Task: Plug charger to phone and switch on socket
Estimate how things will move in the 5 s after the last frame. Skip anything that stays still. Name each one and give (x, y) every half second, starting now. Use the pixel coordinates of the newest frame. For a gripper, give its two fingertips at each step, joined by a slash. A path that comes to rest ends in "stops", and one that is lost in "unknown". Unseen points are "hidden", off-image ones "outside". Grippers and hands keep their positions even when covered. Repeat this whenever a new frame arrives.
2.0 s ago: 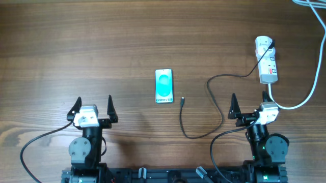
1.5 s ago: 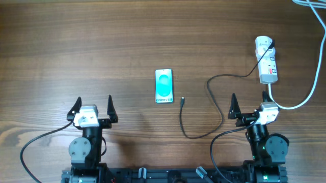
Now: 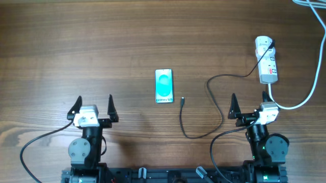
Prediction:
robot's left gripper: (82, 96)/(110, 96) (88, 88)/(120, 98) (84, 66)/(118, 77) (120, 51)/(141, 52) (133, 52)/(160, 48) (148, 65)/(173, 63) (154, 75)/(178, 73) (153, 81)/(176, 78) (153, 85)/(176, 83) stops

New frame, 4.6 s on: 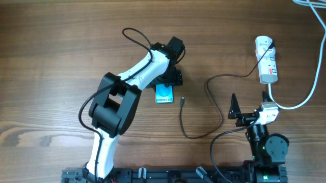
phone with turquoise screen: (164, 86) (164, 86) (164, 86) (164, 86) (163, 84) (158, 79) (158, 81) (159, 84) (159, 86) stops
robot's left gripper: (153, 86)/(175, 84) (154, 86)/(176, 85) (155, 86)/(175, 85) (156, 87)/(173, 85) (153, 90)/(171, 88) (149, 80)/(167, 77) (148, 83)/(165, 81) (151, 86)/(169, 83) (149, 85)/(171, 83) (148, 88)/(170, 86) (150, 88)/(169, 86)

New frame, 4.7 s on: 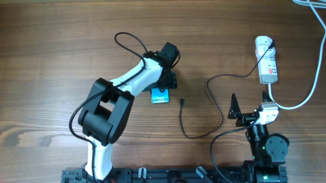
phone with turquoise screen: (159, 86) (159, 86) (159, 86) (156, 88) (168, 86) (172, 73) (166, 62) (161, 56) (159, 52) stops
robot's left gripper: (149, 88)/(170, 86) (150, 88)/(169, 86) (152, 87)/(167, 86) (148, 91)/(163, 90) (162, 91)/(178, 89) (172, 75)/(179, 63) (165, 68)/(168, 51) (161, 64)/(162, 46) (159, 59)/(160, 41) stops
robot's right gripper: (234, 94)/(262, 92) (234, 94)/(262, 92) (234, 94)/(262, 92) (234, 94)/(262, 92) (234, 94)/(262, 92) (234, 94)/(262, 92) (234, 94)/(262, 92) (234, 94)/(262, 92) (239, 90)/(269, 88) (235, 92)/(262, 86) (227, 80)/(252, 73)

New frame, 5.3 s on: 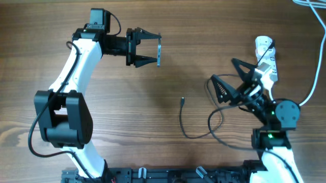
robot's right gripper: (213, 76)/(231, 60) (205, 79)/(215, 69) (204, 76)/(223, 77) (206, 62)/(227, 65) (205, 62)/(224, 66) (207, 67)/(223, 70) (209, 70)/(225, 73) (201, 69)/(222, 71) (174, 61)/(197, 59) (155, 57)/(179, 53) (150, 52)/(172, 51)

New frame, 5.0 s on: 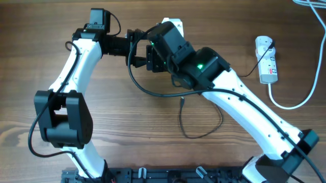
robot's left gripper: (157, 59)/(159, 40) (157, 59)/(159, 40) (157, 59)/(159, 40) (158, 59)/(159, 40) (158, 59)/(159, 40) (158, 59)/(159, 40) (158, 59)/(159, 40) (158, 59)/(159, 40) (157, 58)/(159, 39) (157, 61)/(159, 33) (157, 58)/(159, 34)
robot's right gripper: (150, 52)/(172, 51) (148, 48)/(167, 48) (149, 49)/(165, 49) (149, 49)/(165, 48) (149, 49)/(164, 48) (150, 48)/(165, 47) (152, 48)/(162, 48) (155, 48)/(160, 48) (159, 47)/(159, 47) (161, 45)/(162, 46) (171, 39)/(172, 40)

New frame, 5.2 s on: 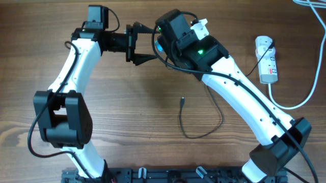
phone with turquoise screen: (164, 49) (161, 47) (160, 46) (159, 45) (159, 45) (159, 45) (159, 45) (150, 41) (141, 41) (138, 42) (136, 44)
robot's left gripper: (157, 56)/(159, 33) (157, 53)/(158, 35) (157, 50)/(158, 38) (157, 49)/(158, 39) (157, 48)/(158, 40) (157, 46)/(158, 42) (158, 44)/(158, 44) (150, 41)/(150, 40) (140, 40)/(140, 40) (135, 43)/(135, 43) (135, 45)/(135, 44)
robot's right gripper: (169, 41)/(170, 41) (166, 42)/(166, 42) (165, 41)/(165, 42) (164, 43)/(164, 44) (162, 43)/(163, 44) (162, 43)/(162, 44) (160, 36)/(163, 50) (191, 16)/(205, 36) (197, 55)/(223, 63) (183, 92)/(208, 95) (176, 106)/(193, 107)

